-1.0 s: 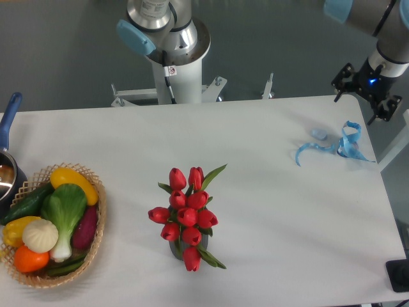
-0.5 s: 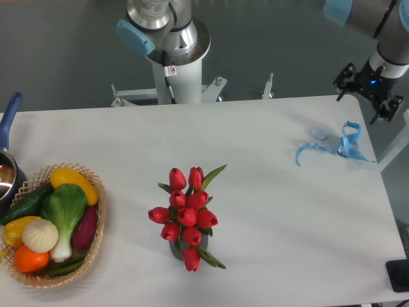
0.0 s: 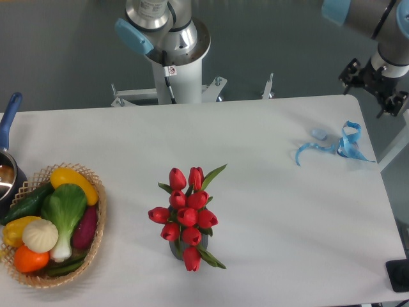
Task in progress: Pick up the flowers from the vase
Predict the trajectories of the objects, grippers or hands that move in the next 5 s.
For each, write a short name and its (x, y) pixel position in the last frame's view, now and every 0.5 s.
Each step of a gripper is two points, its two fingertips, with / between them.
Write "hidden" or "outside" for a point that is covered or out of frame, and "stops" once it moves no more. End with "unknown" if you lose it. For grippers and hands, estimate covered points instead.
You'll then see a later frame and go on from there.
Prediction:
red tulip bouquet: (187, 216) (187, 216) (187, 216) (187, 216) (187, 216) (187, 216) (187, 216) (188, 217) (194, 227) (195, 217) (211, 198)
gripper: (377, 114)/(347, 93) (355, 124)/(321, 109) (320, 141)/(282, 129) (267, 145)/(230, 127) (233, 190)/(200, 165) (220, 215)/(189, 186) (210, 230)/(182, 199) (194, 229)/(182, 216) (194, 225)/(193, 225) (189, 213)/(188, 212) (197, 197)/(196, 196)

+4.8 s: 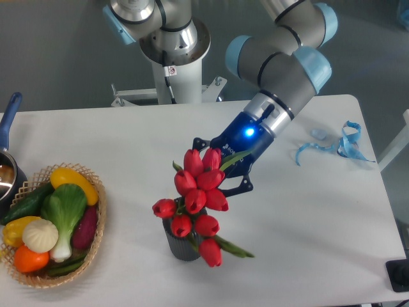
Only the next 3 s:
red tulip bouquet: (198, 204) (227, 190) (257, 173) (290, 153) (330, 156) (359, 172) (367, 183)
gripper: (189, 203)/(187, 202) (210, 192)/(208, 191) (232, 176)/(231, 175) (255, 158)/(253, 156) (305, 153)/(303, 152) (348, 180)/(346, 180) (358, 178)/(358, 178)

